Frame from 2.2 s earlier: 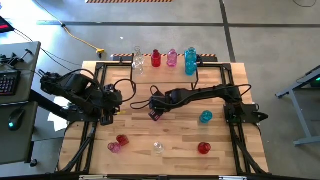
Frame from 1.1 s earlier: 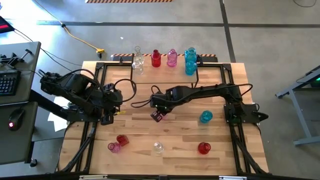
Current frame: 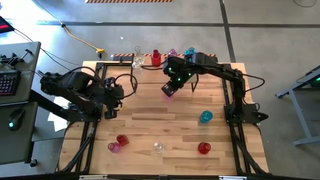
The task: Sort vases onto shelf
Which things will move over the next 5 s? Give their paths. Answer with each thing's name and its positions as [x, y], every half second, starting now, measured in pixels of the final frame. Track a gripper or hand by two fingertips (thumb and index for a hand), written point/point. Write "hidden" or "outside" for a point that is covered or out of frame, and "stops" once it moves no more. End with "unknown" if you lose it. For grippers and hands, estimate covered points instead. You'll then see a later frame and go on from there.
pink glass vase: [169, 94] [170, 82] [174, 68] stops
robot's left gripper: [122, 99]/[122, 102] [123, 92]/[124, 96] [123, 86]/[124, 90] [122, 82]/[124, 85] stops
robot's right gripper: [169, 91]/[169, 91] [171, 78]/[171, 78] [177, 64]/[177, 64] [177, 62]/[177, 62] [175, 63]/[175, 63] [174, 64]/[174, 64] [175, 63]/[175, 63] [175, 62]/[176, 62] [175, 61]/[176, 60] stops

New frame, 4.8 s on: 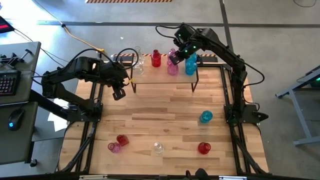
robot's right gripper: [176, 59]/[176, 59] [176, 59]/[177, 58] [175, 59]/[176, 59] [175, 58]/[176, 58] [175, 58]/[176, 58] [175, 58]/[176, 57] [173, 58]/[176, 56] [174, 56]/[177, 55] [175, 58]/[177, 56] [169, 72]/[171, 70] [166, 85]/[169, 83]

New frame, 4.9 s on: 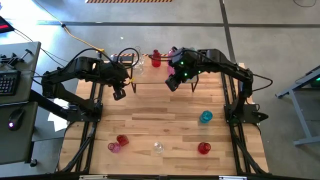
robot's left gripper: [125, 81]/[127, 84] [128, 80]/[129, 83] [126, 97]/[127, 100] [119, 110]/[118, 114] [118, 119]/[118, 123] [121, 122]/[120, 126] [120, 125]/[120, 128] [120, 130]/[120, 133] [119, 134]/[119, 137] [118, 134]/[118, 137] [118, 136]/[118, 137]
robot's right gripper: [167, 83]/[169, 81] [166, 89]/[169, 87] [166, 93]/[169, 90] [166, 94]/[169, 92] [165, 93]/[168, 90] [165, 94]/[168, 92] [165, 98]/[168, 95] stops

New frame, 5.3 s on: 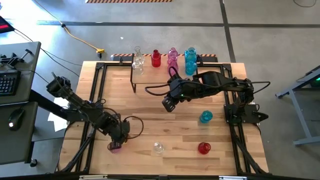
red square glass vase: [123, 138] [130, 132] [136, 119] [140, 106] [141, 98] [145, 93] [147, 93] [149, 94] [151, 96] stops
robot's left gripper: [121, 134]/[121, 135] [128, 128]/[127, 129] [133, 116]/[133, 116] [136, 102]/[136, 102] [136, 93]/[137, 93] [141, 90]/[141, 90] [142, 89]/[142, 89] [143, 88]/[143, 89] [145, 90]/[146, 90] [147, 90]/[147, 91] [149, 90]/[149, 90]
robot's right gripper: [165, 98]/[168, 95] [167, 98]/[169, 95] [168, 96]/[171, 93] [169, 93]/[172, 90] [175, 90]/[177, 86] [175, 83]/[177, 78] [172, 88]/[173, 80] [164, 90]/[166, 82] [156, 98]/[158, 89] [149, 98]/[151, 89] [148, 97]/[150, 89]

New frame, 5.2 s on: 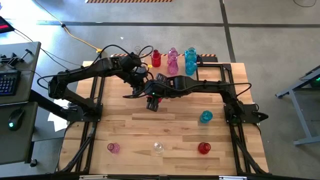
red square glass vase: [154, 96] [155, 96] [155, 96] [155, 96] [157, 97] [161, 94] [166, 87] [170, 82] [170, 81] [167, 78] [164, 76]
human hand: outside outside outside outside outside [276, 139]/[273, 143] [280, 138]/[277, 141] [277, 126]/[273, 128] [265, 93]/[260, 96] [256, 56]/[251, 60] [248, 19]/[243, 24]
robot's left gripper: [149, 90]/[149, 90] [149, 89]/[149, 90] [150, 89]/[150, 90] [150, 89]/[150, 90] [150, 89]/[150, 91] [144, 82]/[144, 85] [140, 79]/[141, 82] [140, 79]/[141, 82] [140, 78]/[141, 80] [140, 75]/[141, 77] [140, 75]/[141, 77]
robot's right gripper: [147, 97]/[150, 89] [148, 93]/[150, 90] [150, 93]/[150, 91] [150, 93]/[151, 91] [150, 94]/[152, 92] [154, 91]/[156, 89] [161, 81]/[162, 78] [163, 78]/[164, 76] [169, 77]/[169, 75] [169, 77]/[170, 75] [166, 73]/[167, 71]

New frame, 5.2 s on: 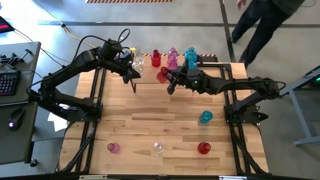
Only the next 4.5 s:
red square glass vase: [162, 75] [158, 76] [157, 72] [157, 71] [157, 71] [156, 71] [156, 71] [157, 71] stops
robot's right gripper: [163, 73]/[164, 71] [158, 73]/[159, 72] [154, 70]/[156, 69] [155, 68]/[157, 67] [156, 68]/[158, 67] [155, 69]/[157, 68] [155, 69]/[157, 68] [153, 69]/[158, 66] [156, 65]/[160, 62] [157, 76]/[161, 72]

